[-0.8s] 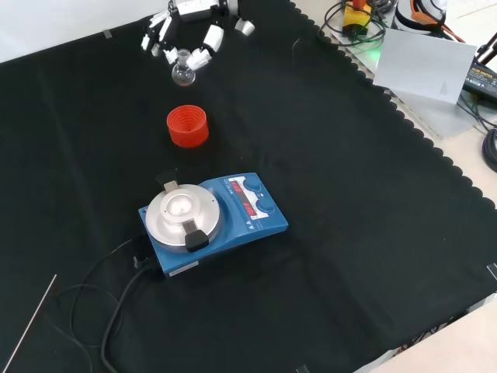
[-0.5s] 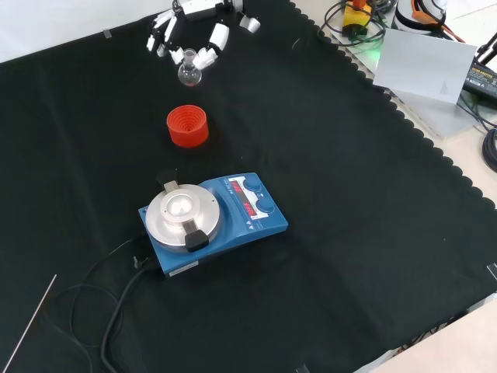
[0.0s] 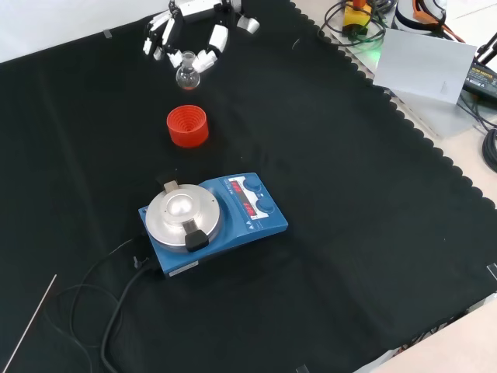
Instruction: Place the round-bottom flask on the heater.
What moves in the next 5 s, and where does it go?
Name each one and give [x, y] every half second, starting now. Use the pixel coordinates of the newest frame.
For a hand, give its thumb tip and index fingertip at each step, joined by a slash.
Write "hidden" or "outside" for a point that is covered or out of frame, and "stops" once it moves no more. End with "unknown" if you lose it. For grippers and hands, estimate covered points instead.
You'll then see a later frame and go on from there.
clear glass round-bottom flask: [188, 72] [180, 88] [173, 106] [169, 126] [167, 143] [172, 160] [175, 170] [173, 177] [174, 184] [176, 188] [178, 192]
white five-fingered robot hand: [196, 68]/[179, 62] [188, 83]/[170, 79] [182, 101]/[164, 98] [178, 120]/[159, 118] [177, 138]/[158, 136] [182, 155]/[162, 155] [186, 166]/[166, 165] [183, 173]/[163, 173] [183, 180]/[164, 180] [185, 182]/[166, 183] [187, 187]/[168, 187]

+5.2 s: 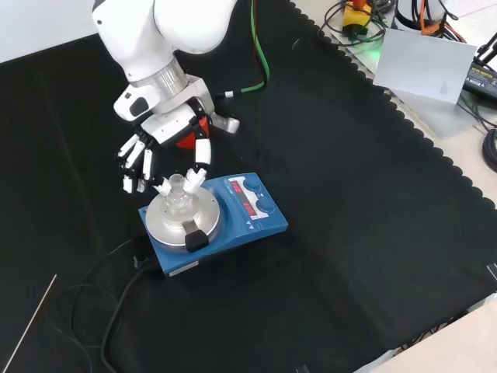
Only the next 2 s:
white five-fingered robot hand: [187, 190]/[169, 190] [190, 194]/[171, 195] [189, 195]/[170, 196] [188, 193]/[159, 195] [186, 190]/[148, 195]

